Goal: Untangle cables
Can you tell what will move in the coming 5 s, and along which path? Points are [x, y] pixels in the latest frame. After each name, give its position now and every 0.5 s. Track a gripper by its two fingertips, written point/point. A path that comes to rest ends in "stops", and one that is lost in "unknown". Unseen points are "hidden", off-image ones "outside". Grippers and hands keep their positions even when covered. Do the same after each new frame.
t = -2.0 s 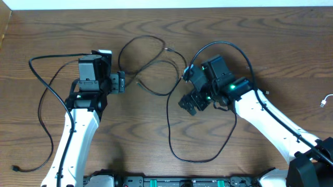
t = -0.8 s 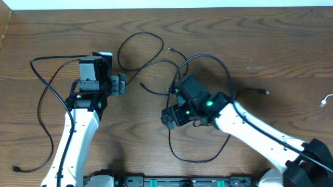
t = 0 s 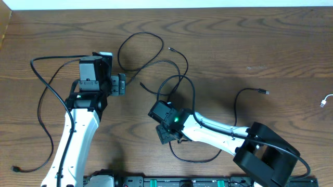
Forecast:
short black cable: [202, 115] [202, 115] [203, 114] [221, 106] [247, 94] [273, 84] [296, 74] [312, 61] [321, 68] [326, 87] [326, 87]
robot's right gripper: [163, 136]/[177, 130] [166, 138]/[180, 132] [169, 134]/[172, 133] [179, 133]/[179, 133] [217, 100]/[217, 100] [289, 64]/[289, 64] [327, 46]/[327, 46] outside outside outside [274, 56]/[294, 67]

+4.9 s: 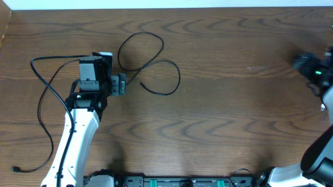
long black cable: [105, 86] [105, 86] [105, 86] [114, 84] [137, 79] [160, 75] [178, 74] [189, 81] [199, 88] [203, 90] [203, 90]
robot's right gripper: [296, 57]/[315, 71] [223, 58]/[244, 57] [174, 67]/[192, 58] [163, 75]/[178, 65] [169, 72]/[169, 72] [227, 56]/[227, 56] outside outside [329, 69]/outside [285, 56]/[307, 62] [231, 65]/[247, 67]

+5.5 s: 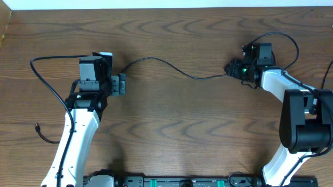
long black cable: [203, 90] [203, 91] [205, 91] [217, 95] [231, 99] [237, 101] stops
robot's right gripper: [226, 68]/[235, 71] [226, 73]/[226, 73] [233, 70]/[233, 70] [259, 71]/[259, 71] [312, 88]/[312, 88] [323, 91]/[330, 94] [294, 83]/[314, 92] [254, 86]/[274, 90] [204, 88]/[221, 88] [174, 93]/[192, 96] [166, 96]/[186, 99]

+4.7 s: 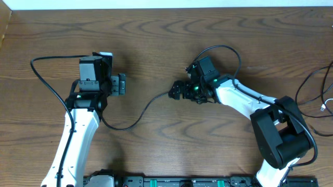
robot's right gripper: [169, 94]/[188, 98] [165, 97]/[184, 99] [160, 100]/[180, 102] [157, 101]/[177, 102] [155, 102]/[176, 103] [152, 103]/[172, 105] [148, 102]/[169, 105] [147, 101]/[168, 107] [144, 100]/[164, 107] [140, 98]/[160, 106] [138, 96]/[157, 104]

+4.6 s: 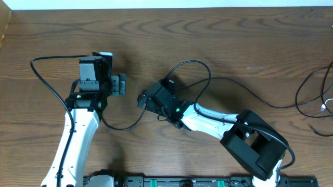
long black cable: [239, 101] [239, 101] [239, 101] [239, 101] [239, 101] [239, 100] [239, 100] [240, 99] [242, 97] [245, 94] [254, 91]
robot's right gripper: [139, 97]/[159, 105] [137, 95]/[156, 103] [137, 94]/[156, 103] [137, 92]/[155, 102] [136, 92]/[155, 102] [140, 93]/[151, 100] [146, 98]/[149, 100] [148, 99]/[149, 100] [150, 98]/[150, 98] [158, 91]/[158, 91] [175, 85]/[175, 85]

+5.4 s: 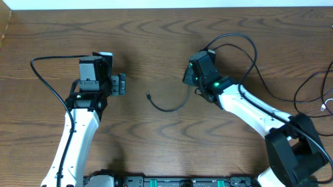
long black cable: [261, 88] [266, 88] [272, 88] [290, 93] [307, 99] stops
robot's right gripper: [191, 72]/[191, 72] [200, 76]/[200, 76] [218, 76]/[218, 76] [300, 75]/[300, 75] outside outside outside outside [310, 90]/[326, 108] [266, 83]/[292, 92] [237, 89]/[262, 91]

